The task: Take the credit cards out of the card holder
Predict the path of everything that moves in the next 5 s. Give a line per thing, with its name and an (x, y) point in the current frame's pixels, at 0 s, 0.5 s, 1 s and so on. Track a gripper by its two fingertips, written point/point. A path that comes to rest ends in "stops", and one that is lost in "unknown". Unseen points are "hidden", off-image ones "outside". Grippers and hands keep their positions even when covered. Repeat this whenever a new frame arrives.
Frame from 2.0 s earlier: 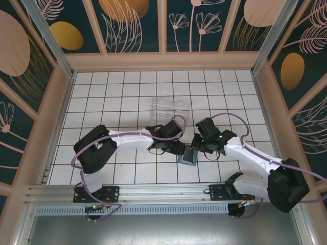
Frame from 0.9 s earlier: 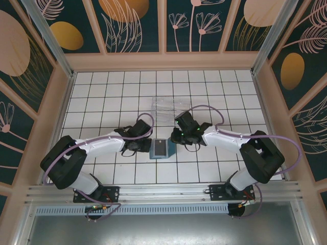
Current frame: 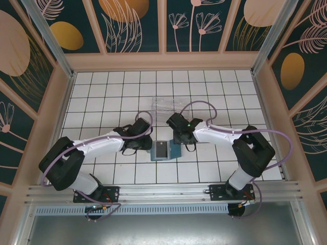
robot's left gripper: (147, 142)/(151, 142) (148, 141)/(151, 142) (148, 142)/(151, 142) (158, 130)/(163, 130) (159, 143)/(165, 143) (154, 145)/(160, 145) (153, 146)/(156, 145) (154, 145)/(155, 145) stops
robot's right gripper: (177, 138)/(185, 138) (167, 137)/(172, 136) (161, 135)/(164, 135) (172, 150)/(174, 150) (172, 149)/(173, 149) (172, 148)/(173, 149) (172, 148)/(173, 149) (168, 147)/(171, 148) (164, 149)/(167, 149) stops

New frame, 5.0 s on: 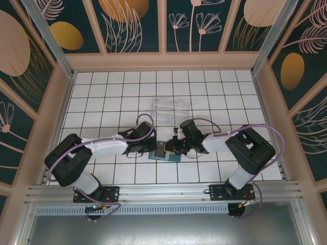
black credit card: (160, 150) (160, 150) (160, 150) (161, 149) (167, 146) (174, 131) (179, 107) (179, 114) (178, 119) stops
robot's left gripper: (156, 145)/(157, 145) (156, 145)/(157, 145) (156, 146)/(158, 146) (156, 147)/(157, 146) (156, 147)/(157, 147) (154, 142)/(157, 142) (151, 132)/(154, 131) (152, 133)/(155, 132) (150, 137)/(153, 136) stops
robot's right gripper: (163, 149)/(165, 149) (164, 149)/(165, 150) (163, 147)/(164, 148) (164, 147)/(165, 147) (170, 146)/(171, 146) (176, 128)/(176, 128) (181, 102)/(181, 101) (179, 110)/(179, 109) (178, 116)/(178, 116) stops

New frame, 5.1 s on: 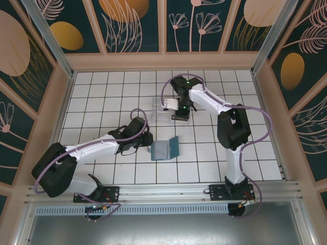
robot's left gripper: (149, 137)/(152, 137) (149, 137)/(152, 137) (149, 137)/(152, 137) (149, 136)/(152, 136) (149, 136)/(152, 136) (149, 136)/(152, 136) (149, 135)/(152, 135) (148, 135)/(151, 134) (148, 135)/(151, 135) (148, 135)/(151, 135) (142, 138)/(145, 137)
robot's right gripper: (179, 115)/(179, 115) (178, 118)/(178, 117) (178, 117)/(178, 114) (181, 110)/(181, 106) (175, 118)/(176, 115) (179, 117)/(179, 113) (180, 117)/(181, 113) (184, 112)/(185, 107) (191, 114)/(193, 109) (185, 107)/(189, 102) (156, 131)/(161, 129)

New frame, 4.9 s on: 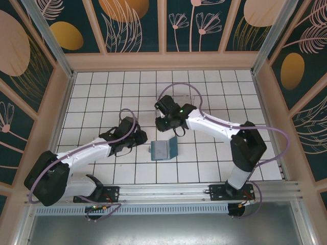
robot's left gripper: (143, 136)/(146, 135) (142, 140)/(145, 138) (142, 139)/(145, 138) (145, 136)/(148, 135) (152, 135)/(155, 134) (157, 135)/(159, 134) (152, 132)/(154, 131) (156, 142)/(157, 142) (155, 146)/(156, 146) stops
robot's right gripper: (158, 124)/(162, 122) (153, 145)/(160, 143) (156, 148)/(160, 146) (159, 147)/(160, 146) (165, 148)/(166, 147) (171, 148)/(171, 148) (157, 140)/(157, 140) (163, 144)/(164, 144) (170, 140)/(174, 141) (158, 131)/(162, 131) (164, 149)/(167, 150)

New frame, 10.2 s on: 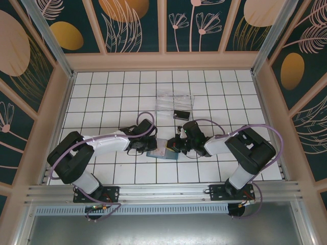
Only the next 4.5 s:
pale pink credit card: (161, 148) (163, 146) (163, 146) (167, 146) (173, 137) (180, 123) (175, 112) (170, 108) (170, 111) (171, 113)
robot's right gripper: (165, 145)/(165, 145) (168, 144)/(168, 144) (166, 144)/(168, 145) (167, 143)/(167, 144) (177, 127)/(177, 127) (178, 115)/(178, 115) (169, 108)/(169, 108) (163, 106)/(163, 106) (166, 111)/(166, 111) (167, 115)/(167, 112)

